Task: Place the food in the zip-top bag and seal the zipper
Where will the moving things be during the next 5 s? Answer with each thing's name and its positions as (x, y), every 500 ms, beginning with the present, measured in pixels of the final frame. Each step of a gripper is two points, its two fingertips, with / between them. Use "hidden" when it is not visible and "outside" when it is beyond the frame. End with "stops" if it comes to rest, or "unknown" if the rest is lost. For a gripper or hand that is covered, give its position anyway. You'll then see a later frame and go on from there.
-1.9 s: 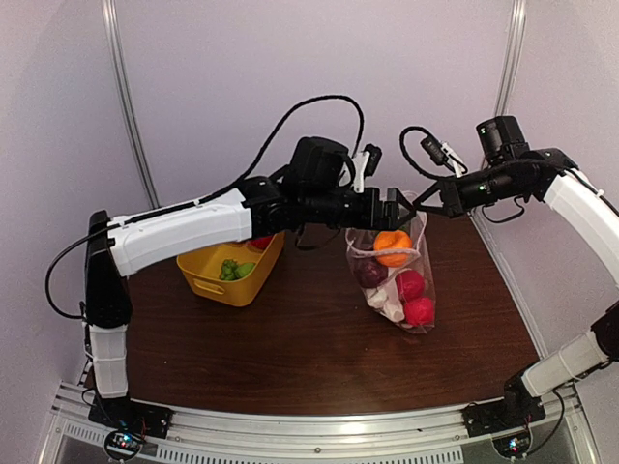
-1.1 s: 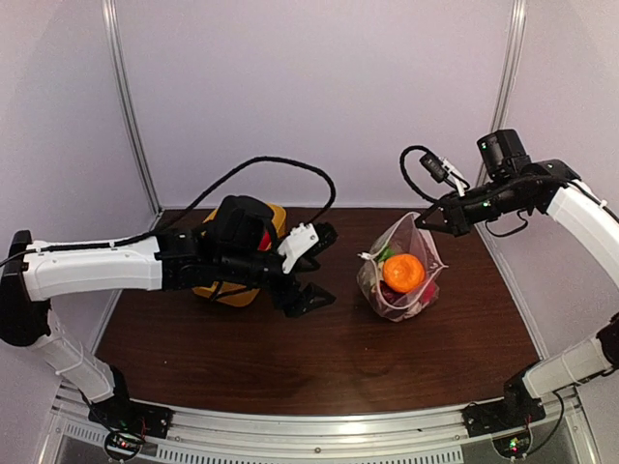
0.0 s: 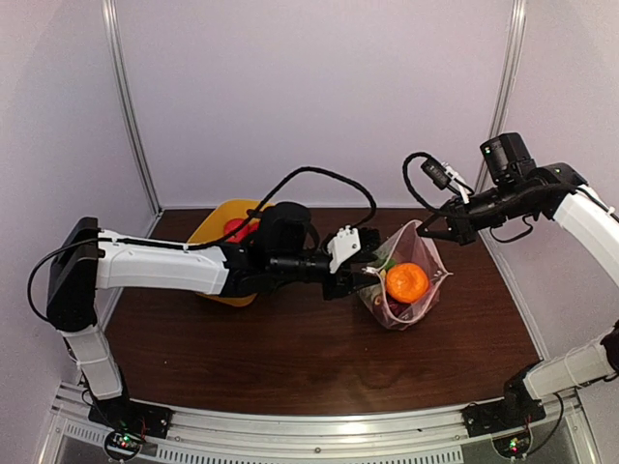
clear zip-top bag of toy food: (403, 277) (403, 277) (394, 278) (391, 280) (391, 280) (390, 278) (388, 275) (383, 277) (382, 280) stops
robot's left gripper: (376, 260)/(380, 281) (377, 271)/(377, 273) (360, 269)/(360, 270) (358, 273)/(358, 273) (357, 271)/(357, 272) (356, 271)/(356, 271) (351, 261)/(351, 261) (333, 250)/(333, 250) (327, 255)/(327, 256) (331, 255)/(331, 256) (335, 253)/(336, 253)
robot's right gripper: (419, 233)/(419, 233) (415, 230)/(417, 228) (439, 255)/(442, 240) (448, 287)/(449, 271) (437, 275)/(439, 258) (433, 272)/(434, 266) (435, 262)/(435, 262) (442, 228)/(442, 227) (439, 253)/(440, 241) (415, 236)/(418, 215) (381, 225)/(382, 205)

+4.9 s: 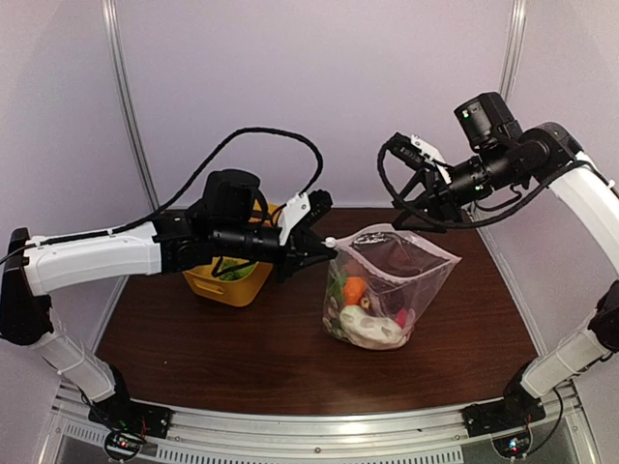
clear zip-top bag of toy food: (383, 284) (380, 286) (380, 287) (380, 288) (380, 290) (373, 284) (372, 283) (371, 283) (371, 271) (381, 272) (384, 281)
robot's left gripper: (335, 254)/(335, 255) (335, 257)/(335, 257) (335, 258)/(335, 259) (335, 261)/(335, 261) (332, 260)/(332, 260) (322, 247)/(322, 247) (318, 244)/(318, 245) (318, 245)/(318, 246) (330, 232)/(330, 232) (339, 210)/(341, 212) (319, 239)/(335, 268)
robot's right gripper: (393, 226)/(395, 207) (340, 249)/(340, 231) (331, 251)/(331, 238) (330, 247)/(330, 245) (345, 246)/(346, 244) (386, 231)/(387, 229) (425, 232)/(425, 229) (439, 233)/(440, 231) (443, 228)/(444, 226) (443, 206)/(443, 204) (444, 254)/(456, 226)

